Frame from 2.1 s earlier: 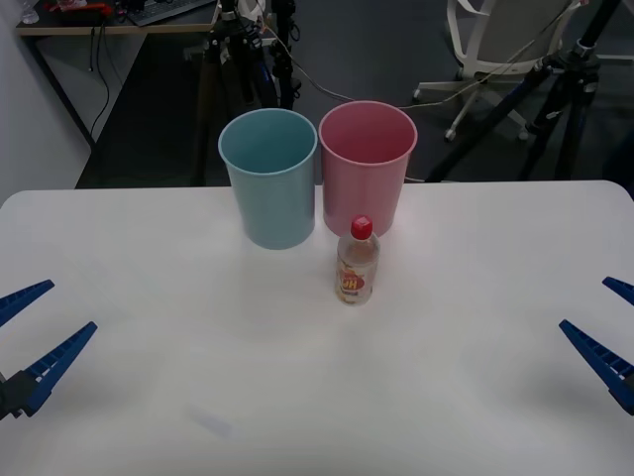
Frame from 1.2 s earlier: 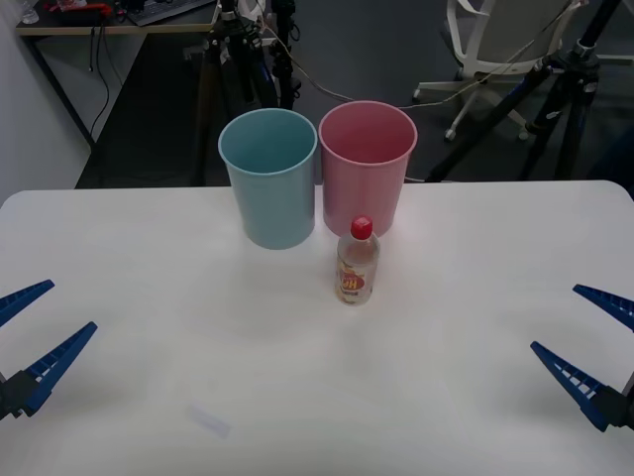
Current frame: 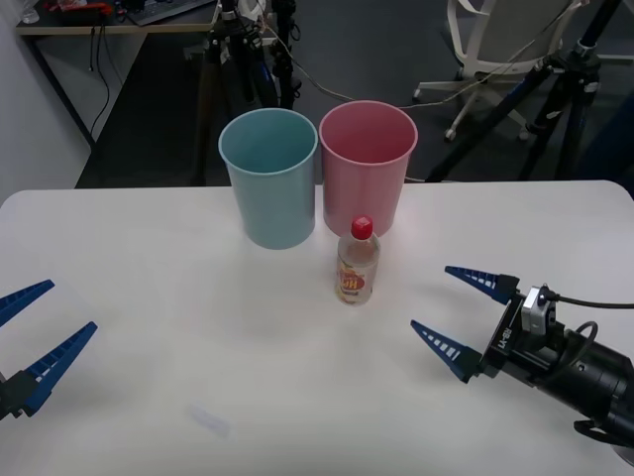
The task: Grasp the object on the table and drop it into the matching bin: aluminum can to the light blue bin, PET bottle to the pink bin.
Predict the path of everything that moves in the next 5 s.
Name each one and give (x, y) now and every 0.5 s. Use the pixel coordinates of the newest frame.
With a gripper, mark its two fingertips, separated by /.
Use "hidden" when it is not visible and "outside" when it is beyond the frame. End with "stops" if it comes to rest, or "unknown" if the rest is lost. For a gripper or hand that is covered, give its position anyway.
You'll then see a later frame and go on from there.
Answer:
PET bottle with red cap: (358, 263) (358, 263) (358, 263) (358, 263) (358, 262) (358, 261) (363, 261) (385, 266) (413, 260) (444, 249) (474, 238)
robot's right gripper: (418, 323)/(448, 274) (394, 303)/(426, 259) (372, 291)/(406, 249) (351, 290)/(386, 249) (332, 276)/(370, 238) (326, 268)/(363, 234) (343, 254)/(352, 246) (362, 254)/(369, 247) (409, 267)/(419, 261) (445, 267)/(456, 261) (458, 236)/(469, 229)

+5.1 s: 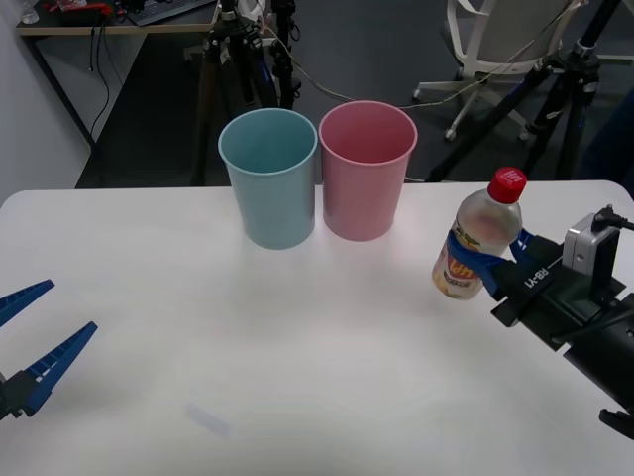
PET bottle with red cap: (478, 236) (464, 182) (450, 127) (430, 79) (405, 50) (394, 40) (386, 43) (373, 83) (356, 167) (362, 166) (370, 174)
robot's right gripper: (459, 229)/(470, 222) (461, 171)/(472, 163) (446, 113)/(457, 106) (407, 66)/(417, 60) (386, 45)/(396, 41) (377, 35)/(387, 32) (370, 39)/(380, 36) (356, 41)/(388, 32) (344, 44)/(396, 29) (342, 43)/(394, 27) (363, 59)/(416, 39)

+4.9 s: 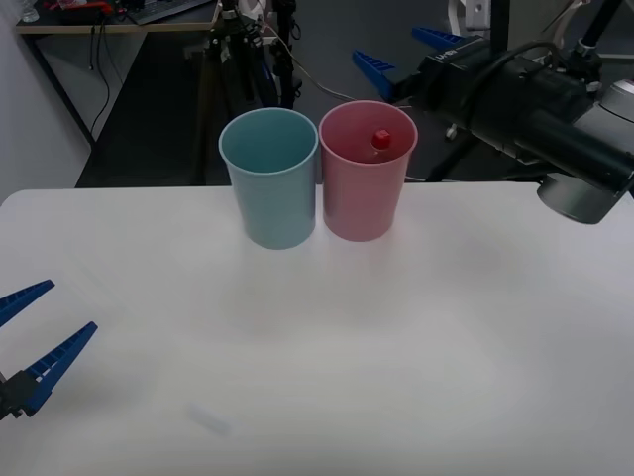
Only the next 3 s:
robot's right gripper: (360, 57)/(413, 37) (396, 80)/(452, 52) (428, 106)/(487, 73) (449, 157)/(503, 126) (465, 218)/(515, 192) (460, 279)/(509, 243) (450, 306)/(497, 262)

